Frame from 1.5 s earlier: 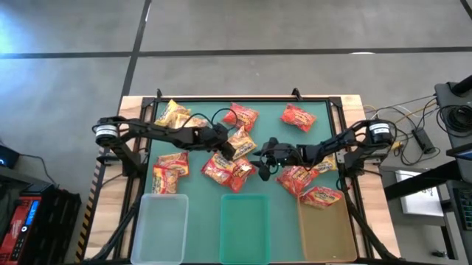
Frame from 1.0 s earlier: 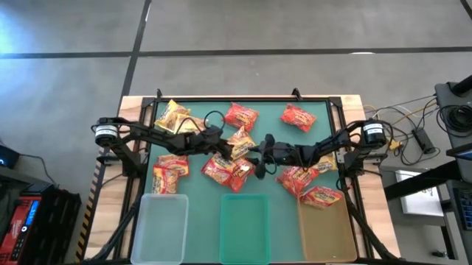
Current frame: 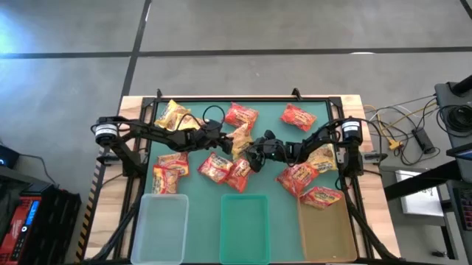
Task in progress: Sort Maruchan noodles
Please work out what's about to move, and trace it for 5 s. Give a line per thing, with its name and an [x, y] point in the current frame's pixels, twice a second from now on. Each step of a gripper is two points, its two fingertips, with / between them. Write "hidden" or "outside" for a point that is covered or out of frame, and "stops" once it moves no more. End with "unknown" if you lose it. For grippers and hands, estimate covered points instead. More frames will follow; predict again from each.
yellow ramen packet: [239, 141] [239, 140] [238, 140] [239, 140] [241, 138] [243, 141] [244, 160] [244, 178] [242, 188] [240, 198] [240, 202]
robot's left gripper: [227, 134]/[233, 138] [229, 139]/[235, 141] [233, 140]/[238, 142] [236, 140]/[239, 142] [237, 136]/[240, 138] [240, 140]/[242, 142] [242, 162]/[244, 166] [241, 177]/[242, 181] [239, 189]/[239, 194] [236, 197]/[236, 202] [237, 196]/[237, 201]
robot's right gripper: [248, 151]/[252, 144] [247, 151]/[250, 143] [246, 150]/[249, 143] [245, 152]/[248, 145] [254, 154]/[257, 146] [260, 154]/[262, 146] [260, 154]/[262, 146] [260, 154]/[263, 146] [259, 156]/[262, 148] stops

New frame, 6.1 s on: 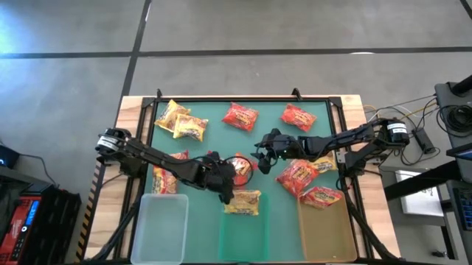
pink and cream ramen packet: [217, 166] [217, 165] [215, 163] [217, 159] [220, 156] [227, 153] [234, 151] stops
red ramen packet: [240, 171] [240, 171] [244, 169] [248, 169] [251, 169] [254, 170] stops
robot's left gripper: [228, 169]/[232, 179] [207, 168]/[212, 176] [215, 162]/[220, 170] [227, 158]/[230, 167] [210, 162]/[215, 169] [220, 158]/[225, 165] [218, 147]/[224, 154] [232, 141]/[236, 147] [239, 148]/[241, 155] [226, 145]/[230, 152] [223, 146]/[228, 152]
robot's right gripper: [251, 152]/[254, 145] [251, 146]/[254, 140] [258, 154]/[260, 148] [264, 152]/[267, 146] [250, 145]/[252, 139] [248, 140]/[251, 133] [250, 136]/[255, 129] [255, 138]/[259, 131] [255, 138]/[259, 131] [253, 140]/[257, 134] [248, 145]/[251, 140]

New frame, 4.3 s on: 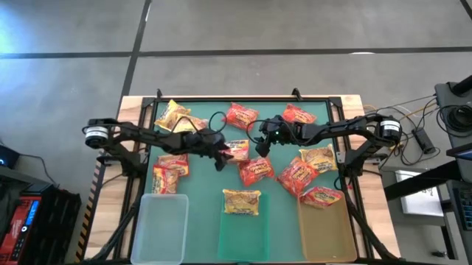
pink and cream ramen packet: [235, 151] [234, 151] [234, 151] [232, 150] [234, 151] [234, 151] [235, 152] [236, 153] [240, 158] [245, 164] [276, 195]
robot's left gripper: [230, 148]/[233, 155] [223, 146]/[228, 152] [222, 149]/[227, 155] [221, 153]/[225, 159] [223, 152]/[227, 159] [225, 152]/[229, 159] [225, 152]/[229, 158] [225, 152]/[229, 159] [225, 150]/[229, 156] [218, 138]/[223, 143] [215, 135]/[221, 141]
robot's right gripper: [255, 138]/[259, 131] [250, 140]/[254, 134] [249, 145]/[253, 141] [250, 145]/[254, 143] [245, 143]/[249, 142] [244, 145]/[248, 144] [234, 148]/[238, 146] [235, 151]/[237, 149] [239, 151]/[240, 149] [245, 156]/[245, 154] [274, 200]/[273, 196]

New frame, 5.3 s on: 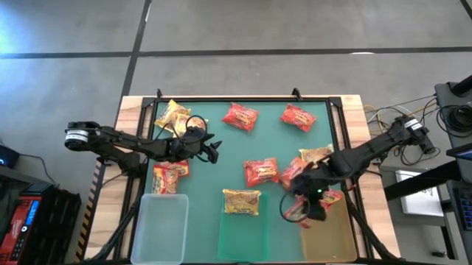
pink and cream ramen packet: [301, 211] [317, 202] [319, 211] [322, 219] [323, 224] stops
yellow ramen packet: [190, 127] [190, 127] [190, 127] [190, 127] [190, 127] [190, 127] [190, 127] [191, 128] [193, 129] [199, 132] [211, 142]
robot's left gripper: [215, 135]/[221, 141] [215, 136]/[221, 141] [215, 136]/[221, 141] [216, 137]/[222, 142] [214, 138]/[220, 143] [201, 133]/[208, 139] [185, 122]/[193, 126] [183, 121]/[192, 123] [186, 125]/[195, 127] [192, 126]/[200, 128] [200, 133]/[208, 136]
robot's right gripper: [304, 212]/[303, 208] [316, 203]/[316, 198] [325, 199]/[326, 191] [293, 165]/[296, 156] [271, 152]/[273, 145] [261, 144]/[263, 139] [258, 139]/[261, 134] [252, 137]/[254, 132] [253, 138]/[255, 132] [256, 141]/[259, 136] [256, 141]/[258, 136]

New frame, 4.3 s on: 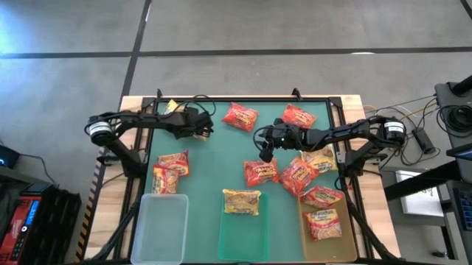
yellow ramen packet: [195, 128] [207, 138] [219, 148] [226, 154] [227, 155] [226, 157] [222, 159] [221, 159] [221, 158] [221, 156] [221, 162]
robot's left gripper: [190, 126]/[198, 128] [194, 128]/[203, 131] [216, 145]/[223, 149] [221, 150]/[227, 156] [220, 152]/[226, 157] [216, 158]/[222, 164] [211, 162]/[217, 168] [211, 159]/[217, 165] [211, 156]/[218, 162] [212, 157]/[219, 163] [213, 163]/[219, 170]
robot's right gripper: [256, 141]/[259, 136] [256, 141]/[258, 136] [256, 141]/[258, 136] [255, 140]/[257, 135] [255, 137]/[258, 132] [252, 140]/[257, 132] [245, 150]/[248, 142] [234, 151]/[238, 144] [227, 156]/[231, 148] [223, 158]/[226, 151] [225, 162]/[226, 158]

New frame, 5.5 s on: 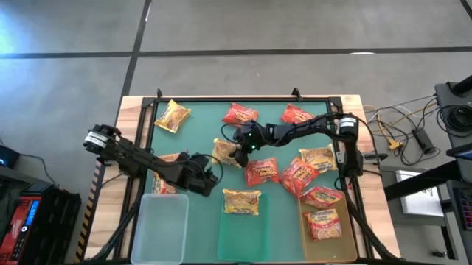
yellow ramen packet: [228, 153] [235, 149] [237, 172] [239, 195] [241, 213] [244, 226] stops
robot's left gripper: [203, 161]/[211, 167] [199, 161]/[206, 166] [193, 155]/[202, 159] [193, 154]/[202, 159] [194, 153]/[202, 157] [194, 153]/[203, 157] [196, 153]/[204, 157] [198, 152]/[206, 156] [177, 150]/[185, 156] [156, 170]/[164, 176] [162, 175]/[169, 181]
robot's right gripper: [230, 154]/[231, 150] [238, 152]/[239, 148] [246, 176]/[246, 170] [249, 207]/[248, 201] [245, 211]/[244, 205] [248, 210]/[245, 200] [247, 171]/[249, 161] [260, 146]/[264, 138] [267, 141]/[272, 134] [264, 144]/[269, 136] [264, 144]/[269, 136]

